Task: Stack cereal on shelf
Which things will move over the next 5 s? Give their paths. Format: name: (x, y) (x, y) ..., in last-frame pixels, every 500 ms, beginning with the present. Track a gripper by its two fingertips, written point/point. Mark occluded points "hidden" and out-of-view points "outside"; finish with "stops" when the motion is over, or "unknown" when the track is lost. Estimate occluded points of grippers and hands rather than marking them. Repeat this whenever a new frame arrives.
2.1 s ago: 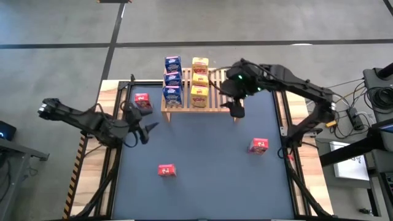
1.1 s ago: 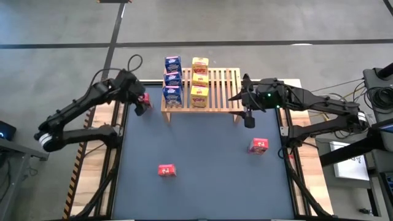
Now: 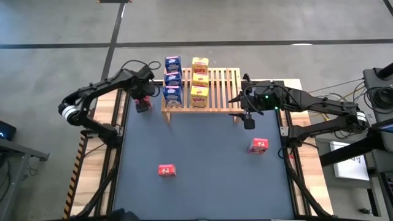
red cereal box: (143, 103) (143, 104) (141, 104) (147, 112) (152, 119) (160, 126) (173, 129) (183, 132) (181, 133) (182, 132) (185, 132)
robot's left gripper: (141, 96)/(143, 106) (142, 101)/(144, 107) (140, 100)/(142, 106) (138, 102)/(140, 108) (138, 109)/(140, 115) (156, 121)/(156, 129) (171, 127)/(172, 134) (180, 128)/(180, 135) (183, 127)/(184, 135) stops
robot's right gripper: (229, 113)/(228, 103) (229, 113)/(228, 103) (229, 114)/(228, 103) (228, 113)/(228, 102) (221, 112)/(221, 101) (211, 124)/(209, 113) (199, 130)/(199, 120) (192, 134)/(192, 124) (192, 136)/(191, 126) (191, 135)/(191, 125) (191, 136)/(191, 122)

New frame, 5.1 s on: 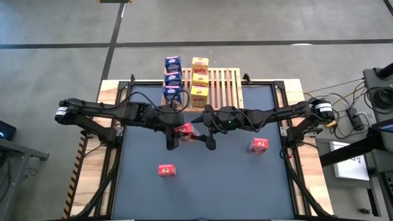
red cereal box: (186, 133) (187, 133) (187, 133) (189, 131) (199, 122) (216, 101) (230, 81) (228, 70) stops
robot's left gripper: (187, 127)/(187, 134) (188, 127)/(188, 134) (188, 127)/(188, 135) (184, 123)/(185, 135) (176, 114)/(178, 128) (170, 111)/(170, 124) (172, 116)/(171, 130) stops
robot's right gripper: (191, 136)/(191, 122) (192, 137)/(191, 125) (191, 135)/(191, 128) (192, 135)/(192, 128) (201, 130)/(200, 123) (228, 106)/(228, 98) (234, 83)/(235, 75) (232, 71)/(232, 66) (229, 70)/(229, 65) (230, 70)/(230, 65) (231, 70)/(231, 63)

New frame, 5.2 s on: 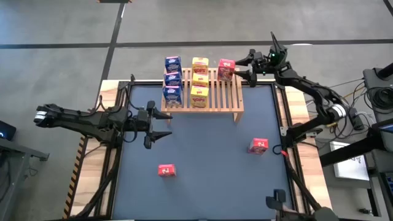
robot's left gripper: (172, 118)/(172, 132) (175, 122)/(174, 134) (177, 133)/(175, 145) (183, 139)/(181, 151) (186, 141)/(183, 154) (184, 140)/(181, 153) (184, 140)/(181, 153) (184, 140)/(182, 152) (184, 139)/(182, 151) (184, 137)/(183, 150) (184, 135)/(183, 148)
robot's right gripper: (234, 71)/(234, 63) (245, 81)/(245, 71) (246, 107)/(245, 97) (239, 104)/(241, 95) (234, 79)/(240, 72) (230, 78)/(235, 72) (232, 76)/(238, 69) (237, 80)/(242, 73) (256, 122)/(255, 113) (258, 126)/(257, 118) (248, 145)/(246, 136)

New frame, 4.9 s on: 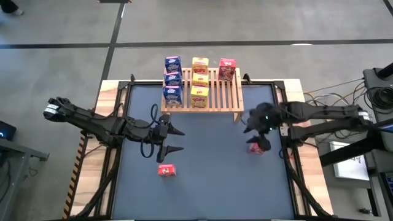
red cereal box: (259, 146) (258, 146) (258, 146) (258, 146) (258, 146) (258, 146) (258, 146) (258, 146) (258, 146) (256, 145) (252, 138)
robot's right gripper: (246, 141)/(244, 132) (257, 149)/(257, 139) (259, 147)/(261, 135) (259, 151)/(260, 138) (260, 149)/(261, 139) (258, 147)/(258, 139) (257, 146)/(257, 137) (259, 150)/(261, 137) (260, 149)/(261, 139) (261, 147)/(261, 140) (254, 142)/(255, 135)

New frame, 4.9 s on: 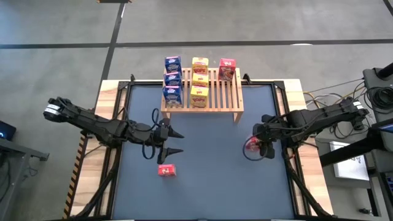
red cereal box: (254, 144) (243, 115) (233, 91) (230, 88) (228, 85) stops
robot's left gripper: (184, 138)/(183, 150) (184, 138)/(183, 150) (184, 139)/(183, 151) (185, 139)/(183, 151) (184, 139)/(183, 151) (184, 140)/(183, 152) (184, 140)/(183, 152) (184, 140)/(183, 152) (170, 141)/(170, 152) (162, 158)/(161, 168) (162, 165)/(161, 176)
robot's right gripper: (257, 145)/(257, 138) (244, 124)/(244, 115) (234, 90)/(235, 82) (232, 89)/(232, 81) (230, 87)/(230, 80) (231, 87)/(230, 78) (234, 82)/(234, 73) (240, 79)/(241, 70) (236, 100)/(237, 90) (235, 113)/(235, 103) (236, 120)/(236, 110)

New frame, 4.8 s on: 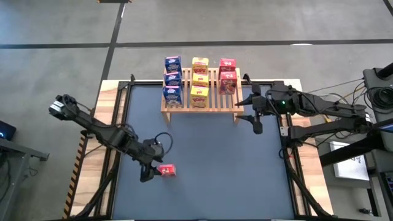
red cereal box: (167, 171) (167, 171) (167, 171) (167, 171) (167, 170) (168, 167) (177, 161) (183, 155) stops
robot's left gripper: (161, 163)/(160, 174) (158, 161)/(158, 173) (154, 167)/(154, 178) (159, 166)/(159, 178) (163, 164)/(163, 175) (165, 165)/(165, 172) (174, 157)/(174, 165) (180, 150)/(181, 158) stops
robot's right gripper: (235, 115)/(235, 105) (235, 124)/(236, 114) (235, 124)/(235, 114) (231, 125)/(232, 115) (226, 127)/(227, 117) (223, 134)/(222, 124) (222, 145)/(221, 137) (205, 155)/(204, 146) (197, 160)/(195, 151) (195, 159)/(193, 150) (195, 156)/(194, 153)

